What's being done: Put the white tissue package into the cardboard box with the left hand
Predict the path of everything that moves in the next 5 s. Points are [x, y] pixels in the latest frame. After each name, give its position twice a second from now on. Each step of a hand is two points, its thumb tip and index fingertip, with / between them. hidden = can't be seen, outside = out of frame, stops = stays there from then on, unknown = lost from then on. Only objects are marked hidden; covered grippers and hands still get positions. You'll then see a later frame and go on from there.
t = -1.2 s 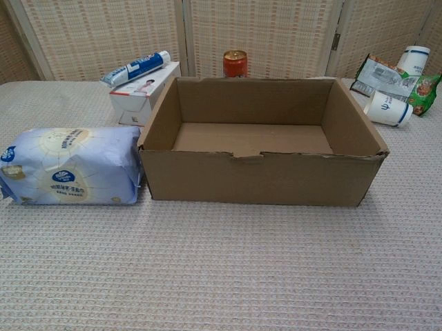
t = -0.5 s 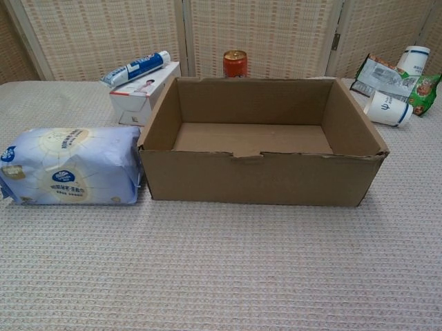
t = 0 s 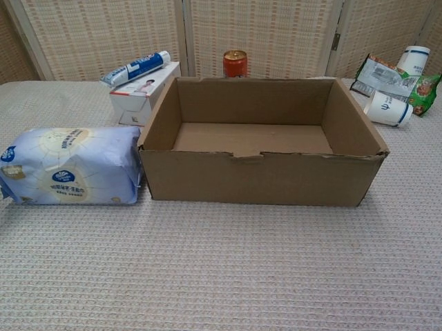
pale lavender-white tissue package: [71, 165] [71, 165] [71, 165] [71, 165] [71, 165] [67, 170] [43, 148] [30, 86] [83, 36] [172, 39] [251, 56]
left five-fingered robot hand: outside [17, 153]/[39, 72] [53, 167]/[86, 97] [68, 176]/[101, 115] [66, 184]/[102, 128] [61, 185]/[93, 134] [34, 159]/[66, 112] [21, 97]/[54, 46] [81, 45]/[112, 6] [166, 52]/[192, 1] [241, 74]/[263, 9]

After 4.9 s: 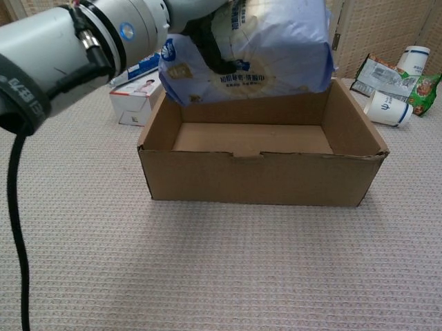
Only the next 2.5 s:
pale lavender-white tissue package: [247, 50] [267, 79] [244, 128] stops
left five-fingered robot hand: [237, 68]/[258, 3] [257, 99]/[282, 33] [231, 77]/[258, 0] [133, 12]/[166, 0] outside outside

